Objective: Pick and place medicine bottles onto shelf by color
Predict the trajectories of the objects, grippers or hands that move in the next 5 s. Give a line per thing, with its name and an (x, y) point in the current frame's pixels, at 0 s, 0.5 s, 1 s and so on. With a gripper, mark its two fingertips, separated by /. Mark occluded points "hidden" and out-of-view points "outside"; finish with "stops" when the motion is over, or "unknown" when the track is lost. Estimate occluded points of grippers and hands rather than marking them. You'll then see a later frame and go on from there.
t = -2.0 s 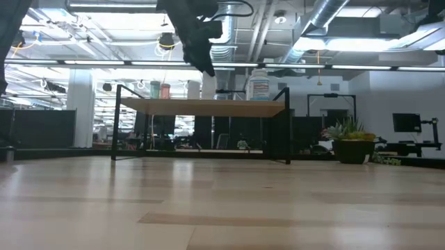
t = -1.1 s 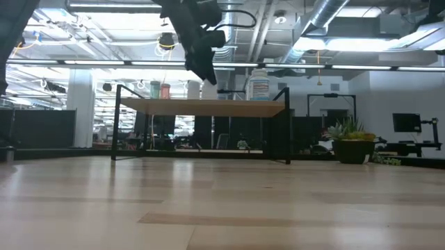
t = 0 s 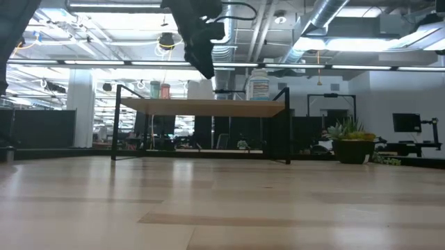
robot's left gripper: (209, 79)/(211, 77) (218, 52)/(223, 48) (210, 35)/(214, 27) (185, 6)/outside outside outside (133, 17)/(132, 1) (123, 51)/(124, 37) (121, 60)/(121, 46) (124, 69)/(124, 57) (124, 74)/(124, 61)
robot's right gripper: outside outside outside outside outside outside/(358, 8) outside/(377, 7) outside/(371, 28) outside/(370, 29) (398, 1)/(371, 34) outside/(373, 30)

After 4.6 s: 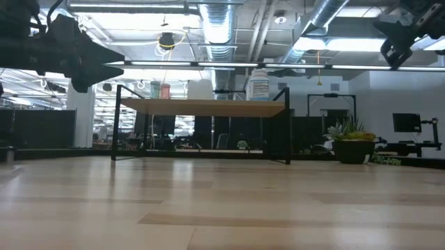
robot's right gripper: (397, 3)/(371, 37) outside/(374, 26) outside/(365, 30) outside/(394, 12) (383, 41)/(356, 59) (376, 53)/(351, 69) (364, 65)/(344, 81) stops

